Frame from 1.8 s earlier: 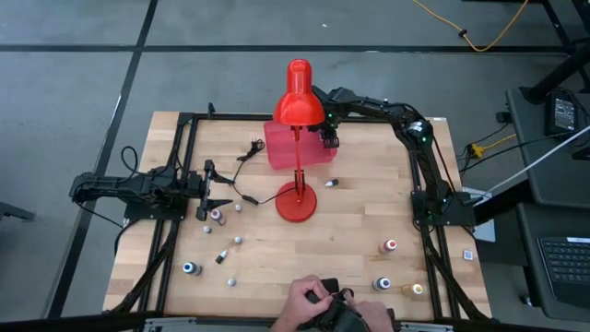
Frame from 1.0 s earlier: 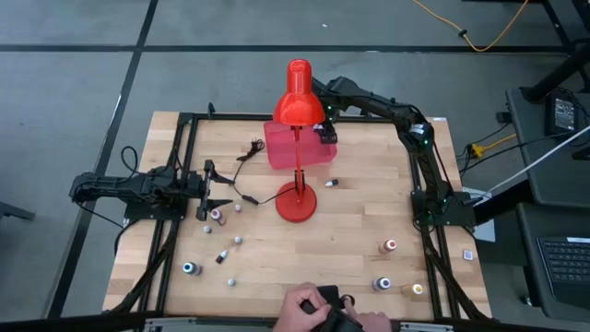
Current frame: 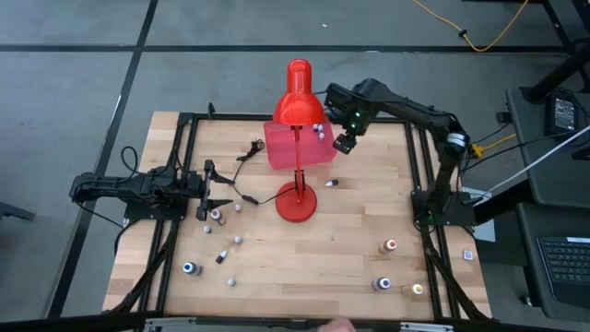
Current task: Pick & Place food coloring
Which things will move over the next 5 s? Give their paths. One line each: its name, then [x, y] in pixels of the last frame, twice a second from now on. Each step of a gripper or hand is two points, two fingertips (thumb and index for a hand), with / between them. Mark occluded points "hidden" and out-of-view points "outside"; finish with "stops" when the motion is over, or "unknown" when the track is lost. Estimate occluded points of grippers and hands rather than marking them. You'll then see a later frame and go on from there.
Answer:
robot's right gripper: [347, 147]/[354, 138] [353, 166]/[365, 164] [341, 173]/[352, 179] [332, 177]/[340, 186] [325, 175]/[334, 183] [327, 178]/[336, 187] [329, 182]/[338, 190] [331, 183]/[340, 190] [332, 183]/[342, 190] stops

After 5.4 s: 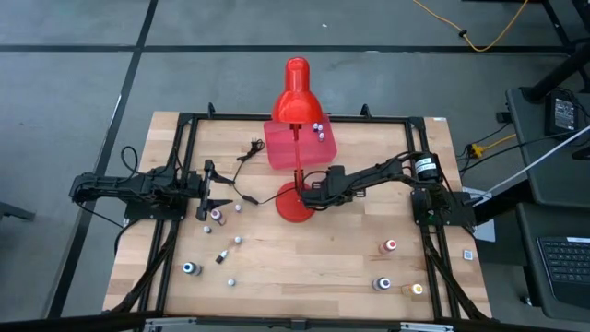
robot's right gripper: [334, 186]/[346, 186] [335, 188]/[346, 185] [335, 190]/[347, 187] [346, 185]/[358, 183] [348, 191]/[360, 188] [341, 197]/[351, 193] [336, 192]/[346, 187] [333, 192]/[343, 187] [332, 189]/[341, 184] [331, 188]/[337, 185] [332, 189]/[336, 186]

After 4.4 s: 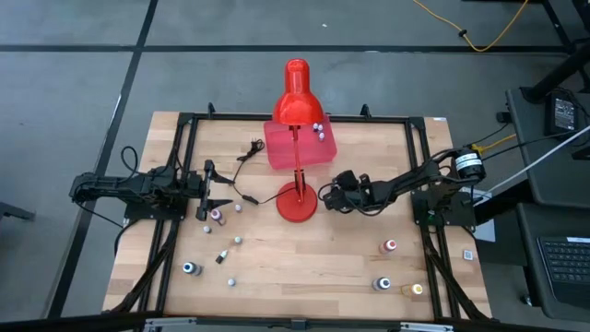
small dark food coloring bottle with white cap: [336, 184] hidden hidden hidden hidden hidden hidden [327, 138] [328, 141] [328, 142] [327, 146]
hand on the left: outside outside outside outside outside [376, 326]/[383, 324] [358, 308]/[365, 305] [340, 289]/[346, 286] [336, 283]/[341, 283] [335, 286]/[340, 287] [328, 287]/[334, 288]
robot's right gripper: [331, 188]/[337, 185] [332, 189]/[336, 186] [333, 189]/[336, 188] [333, 180]/[336, 179] [335, 149]/[338, 148] [332, 129]/[335, 130] [326, 132]/[329, 132] [324, 142]/[327, 142] [323, 146]/[326, 146] [324, 147]/[327, 147] [325, 152]/[328, 152]

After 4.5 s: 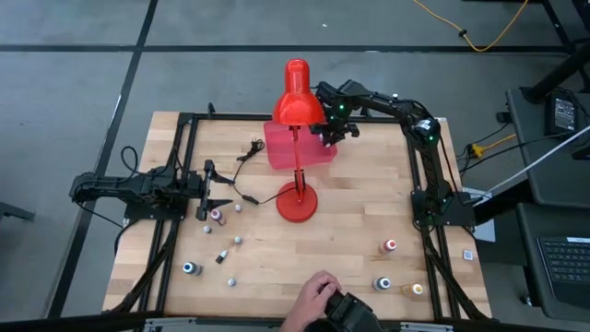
hand on the left: [335, 286]/[340, 287] [328, 287]/[334, 288] [319, 284]/[326, 286] [315, 283]/[323, 284] [316, 282]/[323, 284] [317, 282]/[324, 284] [317, 275]/[324, 277] [354, 300]/[358, 283] outside outside outside
robot's right gripper: [324, 147]/[327, 147] [325, 152]/[328, 152] [327, 152]/[330, 152] [325, 154]/[328, 154] [324, 157]/[327, 157] [322, 157]/[329, 157] [319, 148]/[327, 147] [333, 114]/[340, 109] [361, 113]/[369, 107] [393, 164]/[399, 157] [402, 206]/[406, 198]

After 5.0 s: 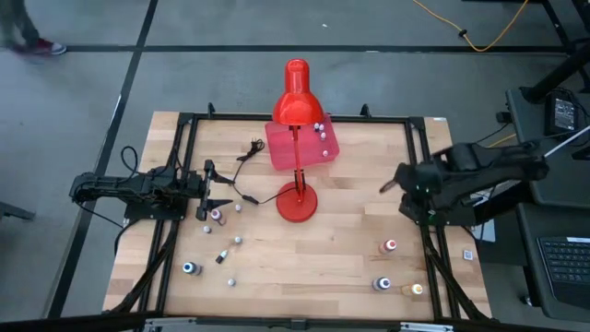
red food coloring bottle: [387, 246] [387, 246] [387, 246] [388, 245] [388, 244] [388, 244] [372, 226] [361, 178] [356, 148] hidden hidden
hand on the left: outside outside outside outside outside outside outside outside outside [371, 304]/[380, 287] [341, 278]/[351, 265]
robot's right gripper: [402, 206]/[406, 198] [395, 235]/[397, 226] [392, 252]/[396, 241] [387, 252]/[394, 237] [389, 250]/[395, 236] [390, 246]/[392, 240] [380, 234]/[382, 228] [363, 187]/[366, 182] [348, 135]/[353, 131] [336, 106]/[340, 103] [317, 101]/[320, 97]

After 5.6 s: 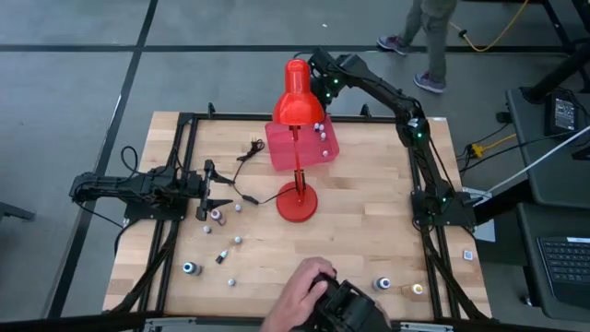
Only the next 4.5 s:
hand on the left: [325, 284]/[335, 274] [320, 285]/[329, 276] [316, 285]/[324, 278] [315, 287]/[323, 280] [324, 293]/[332, 286] [334, 301]/[342, 293] outside outside outside outside
hand on the right: [363, 311]/[370, 300] [358, 310]/[364, 299] [353, 309]/[358, 298] [352, 310]/[356, 299] [355, 312]/[360, 301] outside outside outside outside outside
robot's right gripper: [308, 114]/[310, 110] [312, 126]/[314, 121] [311, 128]/[313, 122] [309, 128]/[311, 119] [312, 119]/[315, 110] [335, 124]/[342, 116] [353, 163]/[359, 155] [385, 213]/[389, 203] [403, 246]/[406, 234] [417, 279]/[419, 267]

